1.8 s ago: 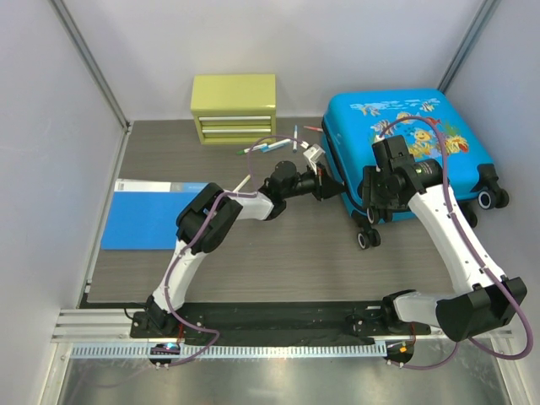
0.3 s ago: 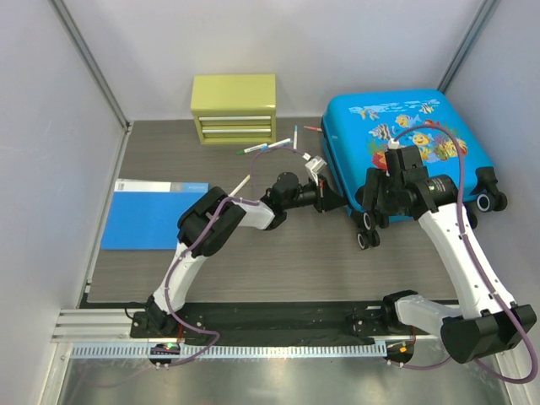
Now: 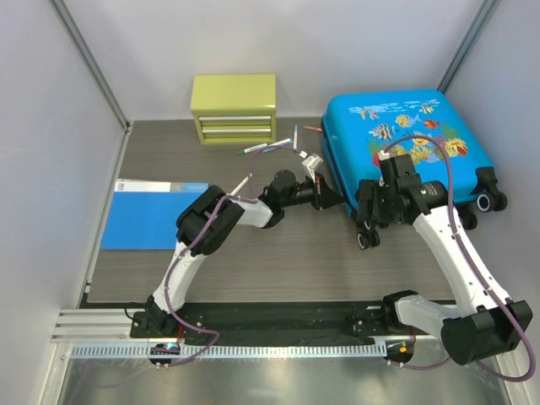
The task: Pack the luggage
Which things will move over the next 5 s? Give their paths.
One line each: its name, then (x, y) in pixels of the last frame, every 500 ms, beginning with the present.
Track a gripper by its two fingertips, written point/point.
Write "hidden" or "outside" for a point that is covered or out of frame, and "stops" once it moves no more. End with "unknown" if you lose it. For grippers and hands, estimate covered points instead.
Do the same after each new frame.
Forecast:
robot's left gripper: (344, 198)/(344, 198) (344, 198)/(344, 198) (345, 193)/(345, 194) (340, 184)/(340, 184) (340, 180)/(340, 180) (341, 190)/(341, 190) (349, 201)/(349, 201) (353, 217)/(353, 217) (331, 191)/(337, 194) (340, 173)/(344, 181) (337, 182)/(341, 192)
robot's right gripper: (360, 218)/(390, 220) (365, 219)/(382, 219) (371, 212)/(390, 212) (369, 208)/(388, 210) (367, 204)/(386, 206) (367, 205)/(386, 207) (368, 202)/(388, 204) (369, 186)/(388, 189) (367, 186)/(386, 188) stops

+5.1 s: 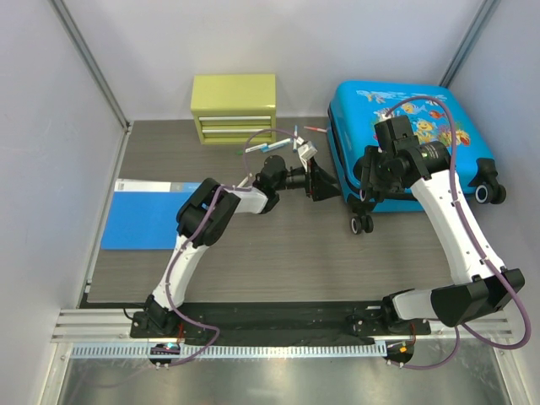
robot's left gripper: (337, 182)/(341, 192) (343, 175)/(348, 184) (349, 180)/(350, 183) (351, 180)/(351, 181) (352, 188)/(352, 188) (358, 193)/(358, 193) (361, 200)/(362, 200) (367, 207)/(367, 207) (374, 210)/(374, 211) (379, 212)/(379, 212) (373, 233)/(378, 236)
robot's right gripper: (365, 187)/(384, 189) (365, 187)/(384, 189) (366, 187)/(384, 189) (369, 183)/(387, 184) (369, 184)/(387, 185) (373, 177)/(391, 177) (372, 183)/(390, 182) stops

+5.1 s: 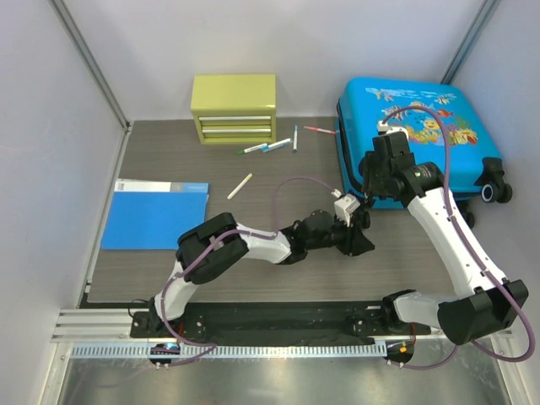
blue fish-print suitcase: (414, 146) (410, 147) (405, 147) stops
robot's left gripper: (368, 239)/(374, 243) (319, 220)/(330, 225) (322, 208)/(341, 216) (337, 194)/(359, 201) (323, 199)/(348, 203) (340, 202)/(363, 202) (348, 193)/(365, 189) (347, 193)/(362, 187) (342, 193)/(357, 186) (313, 183)/(336, 179) (328, 197)/(352, 196)
robot's right gripper: (370, 185)/(388, 186) (358, 183)/(376, 185) (343, 185)/(360, 187) (369, 171)/(404, 183) (377, 199)/(411, 211) (366, 220)/(400, 228) (361, 227)/(393, 234) (360, 220)/(391, 229) (362, 221)/(393, 230) (376, 211)/(408, 225) (381, 208)/(413, 223)

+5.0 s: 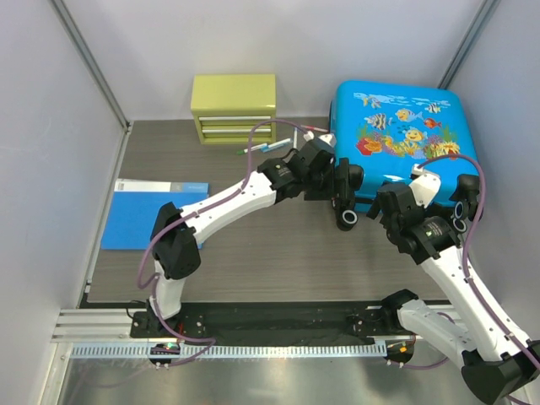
robot's left gripper: (328, 197)/(352, 196) (335, 203)/(359, 202) (344, 207)/(358, 206) (346, 204)/(360, 201) (350, 189)/(360, 181) (345, 182)/(354, 174) (346, 181)/(355, 172) (348, 179)/(356, 171) (350, 181)/(358, 173) stops
robot's right gripper: (381, 208)/(413, 223) (380, 213)/(412, 227) (378, 216)/(409, 230) (364, 220)/(395, 230) (353, 215)/(379, 220) (344, 205)/(366, 208) (333, 203)/(354, 204) (329, 199)/(348, 199) (333, 198)/(352, 198) (334, 193)/(351, 193) (336, 187)/(351, 188)

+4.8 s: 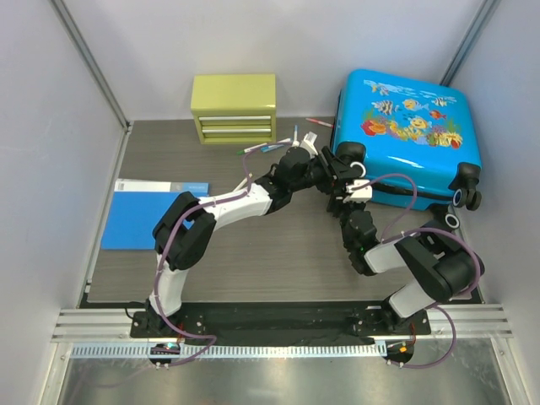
blue fish-print suitcase: (405, 141) (406, 140) (407, 141) (407, 141) (407, 141) (405, 140) (405, 140) (406, 140) (405, 141) (400, 143) (390, 144)
robot's left gripper: (353, 181)/(361, 173) (354, 179)/(361, 171) (356, 180)/(363, 172) (356, 181)/(362, 173) (355, 181)/(362, 173) (353, 179)/(359, 171) (352, 176)/(358, 168) (355, 179)/(361, 172) (356, 181)/(361, 174) (345, 182)/(350, 174) (324, 179)/(329, 172)
robot's right gripper: (334, 188)/(350, 188) (345, 183)/(352, 184) (349, 191)/(349, 191) (366, 197)/(366, 197) (336, 191)/(349, 189) (337, 184)/(350, 183) (342, 179)/(343, 179) (353, 187)/(353, 187) (367, 193)/(367, 193) (384, 199)/(384, 199) (390, 201)/(390, 201)

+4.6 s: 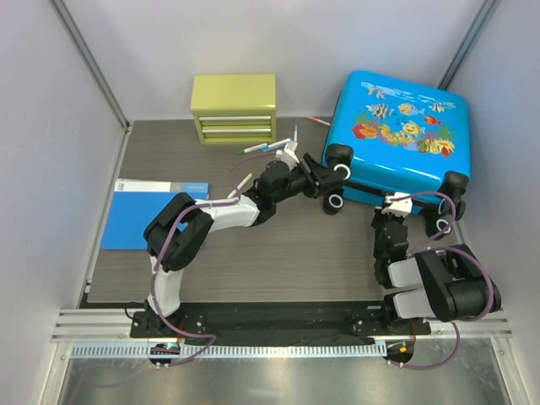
blue fish-print suitcase: (397, 143) (387, 144) (377, 145) (368, 144) (357, 142) (353, 140) stops
red pen: (321, 122) (315, 121) (309, 119) (301, 118) (292, 117) stops
robot's left gripper: (337, 181)/(342, 173) (319, 181)/(324, 174) (301, 178)/(306, 172) (291, 175)/(297, 168) (278, 167)/(285, 160) (273, 163)/(280, 156) (258, 155)/(269, 147) (292, 138)/(311, 137) (368, 192)/(390, 195) (390, 191)/(412, 191) (391, 190)/(414, 191)
robot's right gripper: (387, 201)/(387, 201) (388, 202)/(388, 202) (381, 202)/(381, 202) (388, 206)/(388, 206) (399, 209)/(399, 209) (401, 208)/(401, 208) (393, 210)/(393, 210) (389, 210)/(389, 210) stops

